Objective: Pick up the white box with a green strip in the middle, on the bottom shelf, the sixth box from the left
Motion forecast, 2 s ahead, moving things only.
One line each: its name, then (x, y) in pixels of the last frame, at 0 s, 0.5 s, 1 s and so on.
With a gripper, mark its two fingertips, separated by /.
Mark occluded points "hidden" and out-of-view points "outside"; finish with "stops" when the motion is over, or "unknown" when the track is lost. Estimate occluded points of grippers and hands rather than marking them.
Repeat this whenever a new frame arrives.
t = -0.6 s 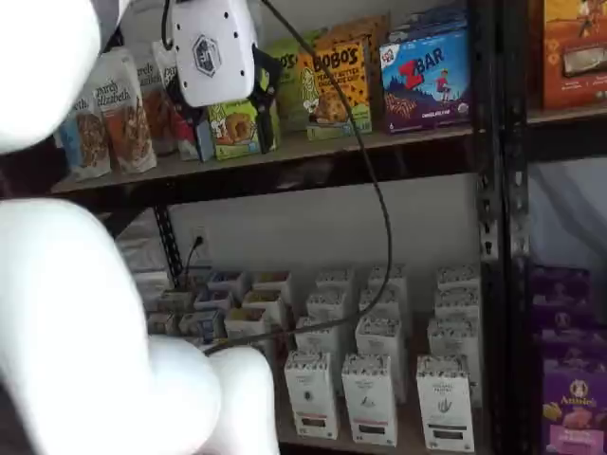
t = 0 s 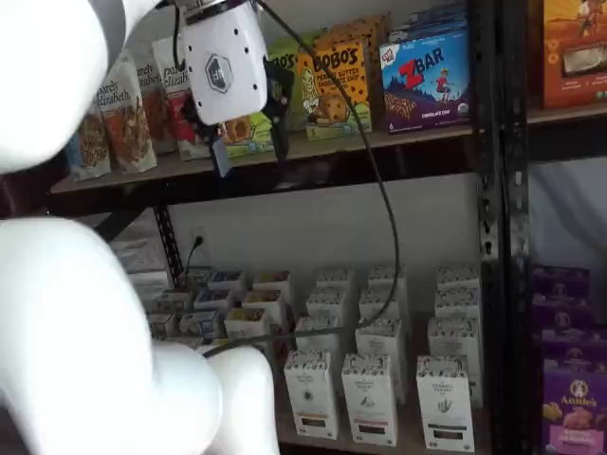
gripper: (226, 166)/(280, 153) (264, 237)/(314, 230) (285, 312)/(331, 309) (297, 353)/(340, 351) (314, 374)/(354, 373)

